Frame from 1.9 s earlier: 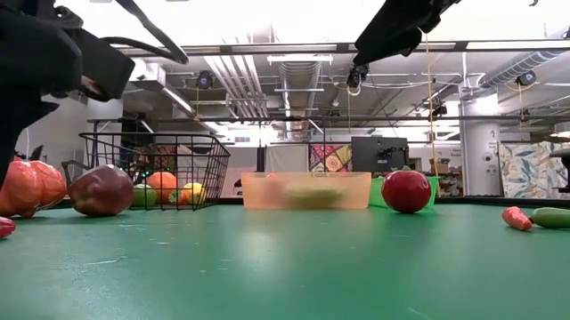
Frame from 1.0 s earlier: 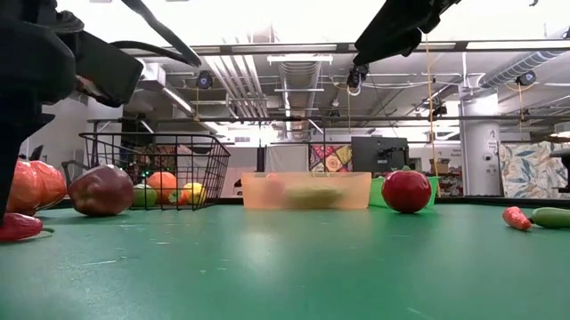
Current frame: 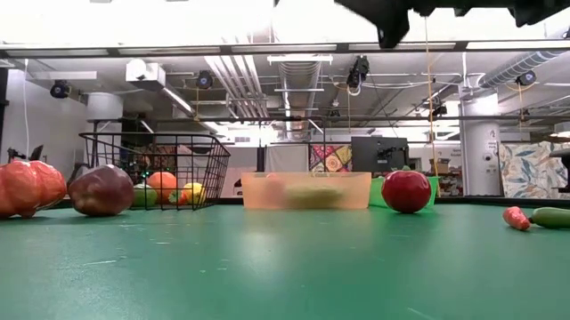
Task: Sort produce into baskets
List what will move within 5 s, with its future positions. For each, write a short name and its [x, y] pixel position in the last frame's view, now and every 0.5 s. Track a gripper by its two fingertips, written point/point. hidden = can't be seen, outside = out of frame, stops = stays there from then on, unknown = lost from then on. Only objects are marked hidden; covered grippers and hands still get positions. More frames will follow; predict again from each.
red chili pepper: [276, 1] [322, 4] [320, 4] [319, 6] [319, 18] [331, 76] [380, 130] hidden hidden hidden hidden
robot's left gripper: outside outside outside outside outside [263, 68]/[271, 58] [254, 72]/[262, 61] [253, 73]/[262, 61] [253, 74]/[261, 61] [251, 77]/[259, 64] [251, 78]/[258, 67]
robot's right gripper: outside/[333, 2] outside outside outside outside [324, 82]/[325, 83] [383, 140]/[384, 140] [393, 161]/[399, 161] [384, 154]/[394, 155] [378, 136]/[394, 143] [399, 151]/[424, 156]

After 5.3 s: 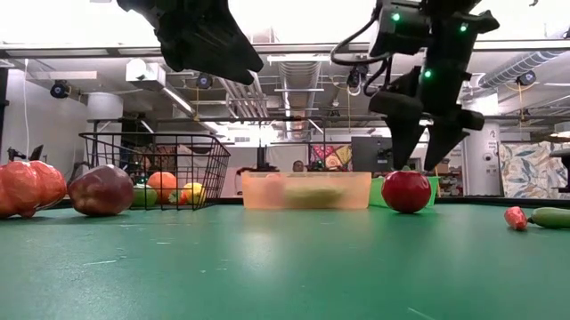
bright red apple: [406, 191] [406, 191] [403, 191] [402, 186] [367, 137] [287, 84] [223, 76] [206, 103] [185, 141] [170, 175] [174, 185]
robot's left gripper: [250, 79]/[258, 68] [250, 79]/[258, 68] [250, 79]/[258, 68] [246, 84]/[254, 74] [207, 93]/[213, 89] [178, 49]/[182, 45] [161, 23]/[168, 18] [153, 21]/[160, 14] [155, 28]/[162, 22] [155, 30]/[162, 23] [147, 61]/[153, 48]
robot's right gripper: [400, 170]/[427, 171] [390, 170]/[419, 171] [387, 193]/[415, 189] [387, 181]/[411, 181] [357, 126]/[377, 137] [283, 66]/[298, 88] [215, 62]/[233, 74] [186, 98]/[206, 104] [187, 113]/[210, 117] [190, 110]/[213, 114] [235, 73]/[251, 80]

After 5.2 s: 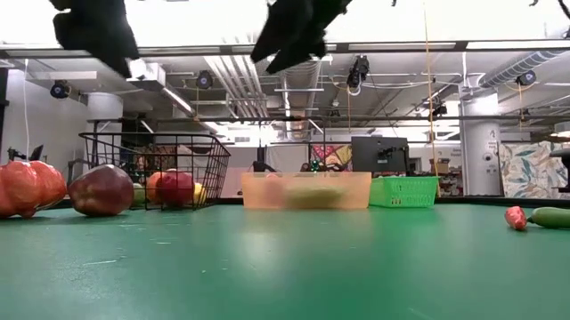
robot's left gripper: [126, 76]/[132, 60] outside outside outside outside outside outside outside outside outside [91, 57]/[88, 46]
robot's right gripper: [254, 62]/[269, 73] [297, 22]/[306, 44] [303, 4]/[310, 32] [303, 5]/[309, 34] [303, 6]/[309, 34] [303, 7]/[309, 35] [303, 7]/[309, 35] [303, 7]/[309, 35] [304, 8]/[310, 35] [304, 10]/[310, 36] outside/[319, 20]

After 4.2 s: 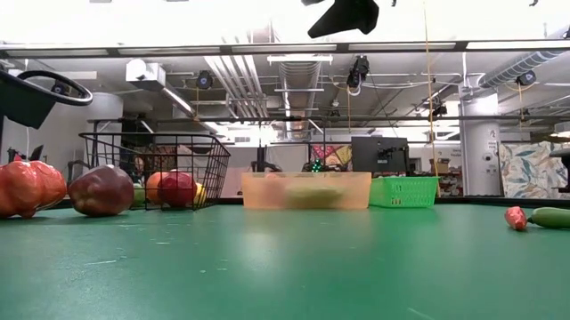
pale green vegetable: hidden hidden [114, 14] hidden hidden hidden hidden [297, 0] [291, 1] [319, 40] [345, 83]
robot's left gripper: outside outside outside outside outside outside outside outside outside [291, 27]/outside [258, 79]/[259, 57]
robot's right gripper: [304, 9]/[310, 36] [310, 9]/[314, 36] outside/[320, 15] outside/[313, 27] outside/[309, 31] outside/[303, 23] outside/[298, 22] [297, 8]/[295, 25] [297, 16]/[297, 16] [312, 33]/[312, 33] [353, 93]/[353, 93]

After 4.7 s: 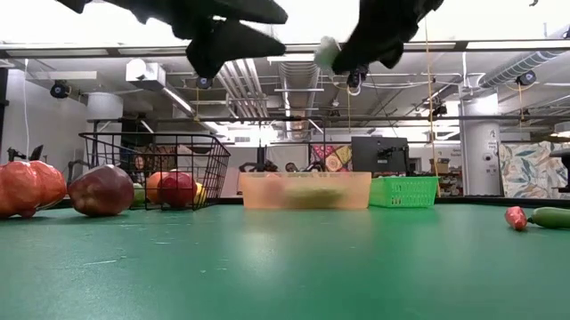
pale green vegetable: [330, 56] [354, 101] [377, 146] [396, 182] stops
robot's left gripper: [280, 46]/[282, 20] [248, 90]/[249, 70] [245, 90]/[246, 71] [245, 90]/[247, 71] [245, 92]/[247, 72] [199, 121]/[210, 105] [164, 129]/[181, 117] [107, 132]/[129, 131] [109, 133]/[133, 132] [93, 147]/[131, 149] [93, 159]/[131, 161]
robot's right gripper: [334, 71]/[334, 71] [362, 113]/[362, 113] [394, 171]/[394, 171] [400, 193]/[401, 193] [392, 188]/[400, 187] [377, 154]/[387, 155] [362, 112]/[371, 115] [356, 102]/[365, 107] stops

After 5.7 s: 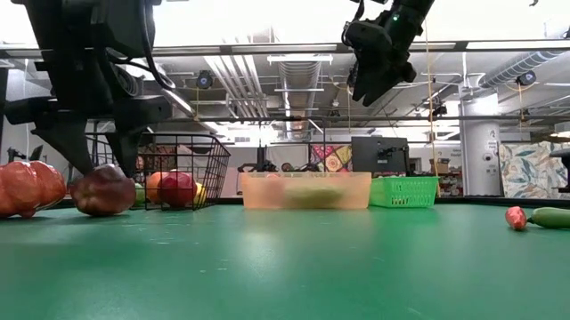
dark red apple: [103, 190] [105, 191] [105, 191] [122, 174] [165, 109] [179, 47] [175, 59] [171, 97] [169, 124] [167, 147] [166, 164]
robot's left gripper: [92, 174]/[129, 176] [94, 182]/[129, 187] [95, 184]/[128, 189] [106, 175]/[134, 178] [172, 100]/[192, 96] [188, 30]/[190, 24] [179, 52]/[183, 50] [177, 93]/[179, 92] [176, 123]/[177, 124] [173, 142]/[175, 144] [178, 158]/[180, 162]
robot's right gripper: [356, 101]/[364, 106] [356, 102]/[364, 106] [356, 102]/[365, 106] [357, 102]/[365, 107] [356, 96]/[363, 101] [347, 72]/[352, 81] [348, 67]/[353, 77] [348, 67]/[353, 77] [349, 69]/[354, 78] stops

